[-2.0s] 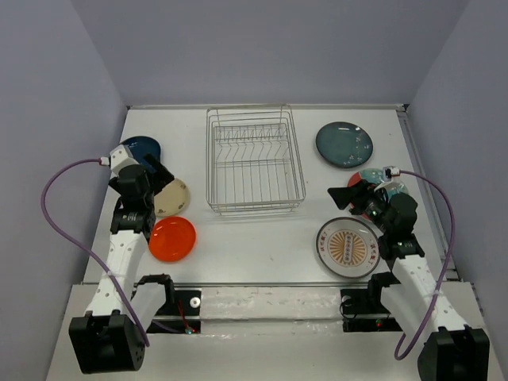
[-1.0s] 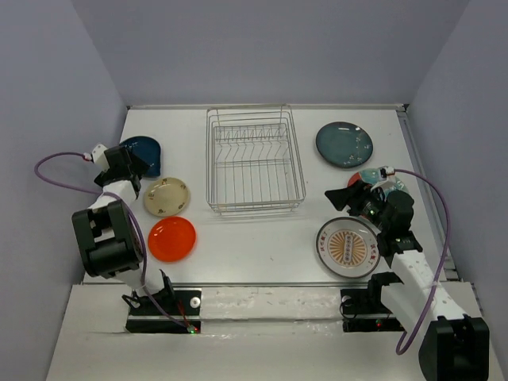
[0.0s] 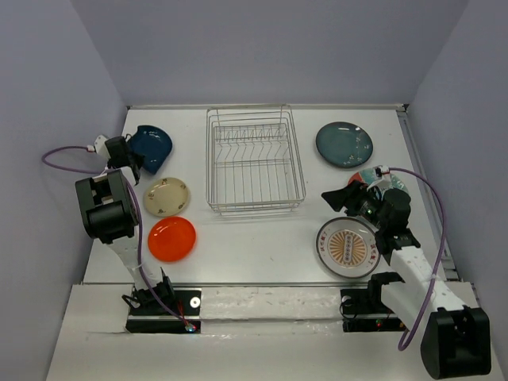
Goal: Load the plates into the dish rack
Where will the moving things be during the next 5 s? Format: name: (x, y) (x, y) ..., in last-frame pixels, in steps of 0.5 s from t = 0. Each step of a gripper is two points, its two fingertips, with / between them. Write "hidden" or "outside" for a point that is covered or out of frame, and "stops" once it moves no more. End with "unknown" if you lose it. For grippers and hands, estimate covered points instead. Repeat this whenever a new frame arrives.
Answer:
dark blue leaf-shaped plate: (150, 148) (140, 123) (185, 130) (230, 164) (239, 175) (256, 141) (298, 118) (294, 125) (292, 129) (290, 127) (284, 129)
robot's left gripper: (136, 158)/(137, 158) (125, 138)/(125, 138) (161, 136)/(162, 135) (214, 172)/(214, 172) (219, 182)/(220, 181) (209, 178)/(224, 179) (206, 190)/(227, 196) (208, 193)/(229, 200) stops
robot's right gripper: (321, 194)/(333, 195) (319, 194)/(330, 195) (316, 180)/(326, 178) (269, 170)/(280, 165) (252, 177)/(253, 176) (263, 146)/(266, 146) (307, 115)/(311, 114) (305, 124)/(308, 123) (304, 125)/(308, 125) (300, 124)/(303, 124) (294, 122)/(297, 122)

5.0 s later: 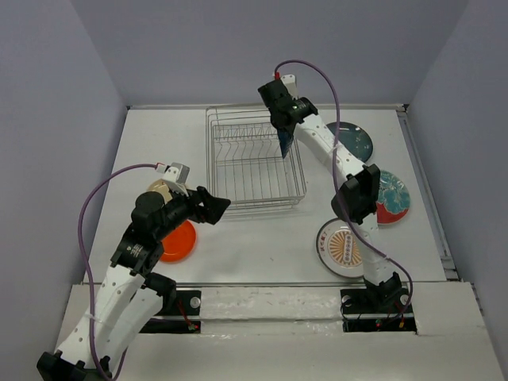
red and teal floral plate: (379, 196) (379, 196) (379, 196) (379, 196) (379, 196) (379, 196) (379, 196) (373, 188) (383, 193) (383, 161) (314, 117)
robot's left gripper: (208, 193)/(229, 200) (213, 196)/(234, 203) (217, 198)/(237, 207) (217, 198)/(237, 207) (214, 197)/(235, 205) (212, 196)/(233, 204) (211, 196)/(232, 206) (211, 196)/(232, 206) (211, 196)/(232, 206) (210, 194)/(230, 203) (208, 193)/(229, 201)
robot's right gripper: (294, 122)/(298, 122) (296, 125)/(299, 125) (290, 127)/(294, 127) (278, 130)/(297, 129) (312, 141)/(325, 142) (391, 190)/(401, 203) (390, 205)/(396, 222) (386, 206)/(386, 208) (396, 210)/(396, 210) (409, 174)/(409, 174) (333, 111)/(334, 111)

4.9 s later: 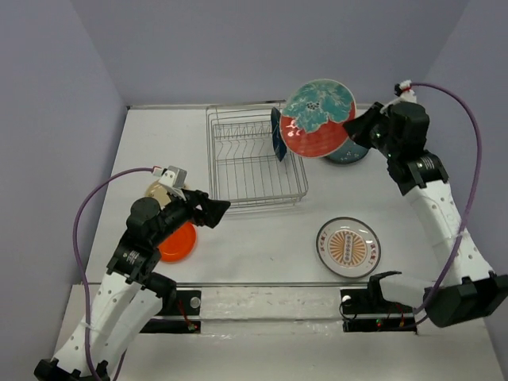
red and teal floral plate: (317, 118) (291, 112) (276, 111) (270, 120) (267, 126) stops
dark teal round plate: (341, 141) (341, 141) (341, 141) (341, 141) (341, 141) (341, 141) (341, 141) (341, 141) (340, 141) (356, 119) (298, 79)
robot's right gripper: (348, 121)/(348, 121) (307, 97)/(307, 97) (292, 99)/(293, 99) (281, 111)/(281, 111) (274, 118)/(282, 117) (294, 115)/(308, 116) (357, 148)/(364, 156) (355, 158)/(359, 167) (350, 156)/(350, 156) (372, 147)/(372, 147) (326, 82)/(326, 82)

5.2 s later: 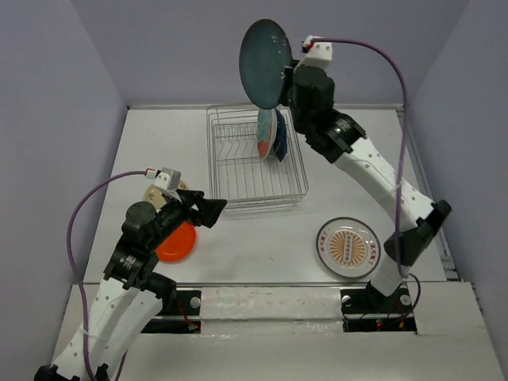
dark teal round plate: (266, 64) (249, 91) (253, 104) (259, 125) stops
white plate with orange sunburst: (348, 248) (348, 248) (348, 248) (348, 248) (348, 248) (348, 248) (348, 248) (345, 239) (331, 205) (335, 198) (335, 197)
robot's right gripper: (292, 75)/(293, 75) (257, 94)/(257, 94) (265, 99)/(265, 99) (269, 117)/(269, 117) (254, 124)/(272, 125) (315, 168)/(315, 168) (332, 238)/(332, 238) (335, 224)/(335, 224) (338, 177)/(338, 177) (354, 182)/(366, 193) (348, 203)/(357, 214)

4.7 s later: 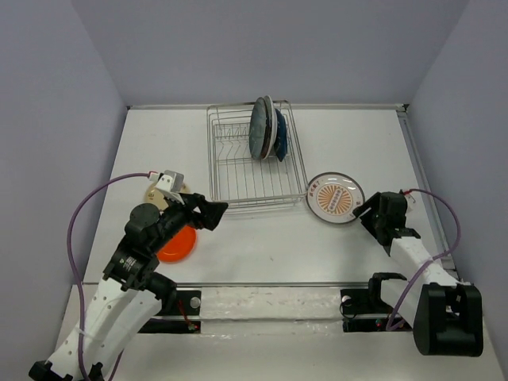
white plate with orange sunburst: (335, 198) (334, 197) (361, 149) (283, 96) (250, 93) (255, 106) (256, 115) (250, 126) (250, 130) stops
robot's left gripper: (205, 196)/(227, 203) (203, 195)/(225, 201) (202, 194)/(225, 200) (200, 192)/(222, 199) (196, 194)/(219, 200) (196, 195)/(219, 201) (196, 195)/(220, 201) (196, 195)/(220, 201) (198, 195)/(222, 200) (188, 194)/(212, 191) (150, 198)/(170, 182)
robot's right gripper: (355, 210)/(366, 223) (352, 208)/(354, 211) (389, 186)/(389, 186) (304, 81)/(304, 81) (263, 97)/(263, 97) (263, 97)/(263, 97) (260, 104)/(260, 104) (255, 122)/(255, 122) (245, 133)/(264, 132) (270, 162)/(290, 159) (284, 203)/(299, 198)

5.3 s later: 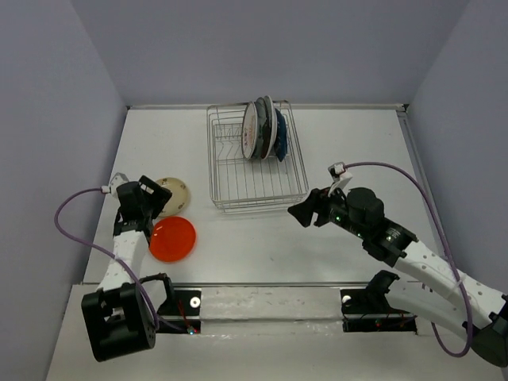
small cream plate: (167, 197) (167, 197) (168, 195) (168, 186) (162, 161) (214, 170) (229, 175) (229, 147) (230, 121) hidden hidden
robot's left gripper: (152, 207)/(166, 189) (140, 213)/(148, 196) (147, 205)/(151, 194) (150, 196)/(150, 196) (141, 175)/(141, 175) (186, 171)/(186, 171) (198, 178)/(208, 179) (178, 182)/(202, 181) (186, 187)/(212, 189) stops
robot's right gripper: (287, 209)/(300, 203) (285, 214)/(296, 208) (284, 216)/(295, 210) (281, 217)/(292, 212) (259, 190)/(274, 184) (230, 173)/(248, 164) (229, 180)/(230, 180) (234, 130)/(235, 130) (242, 121)/(244, 121) (250, 123)/(251, 123) (249, 126)/(250, 126)

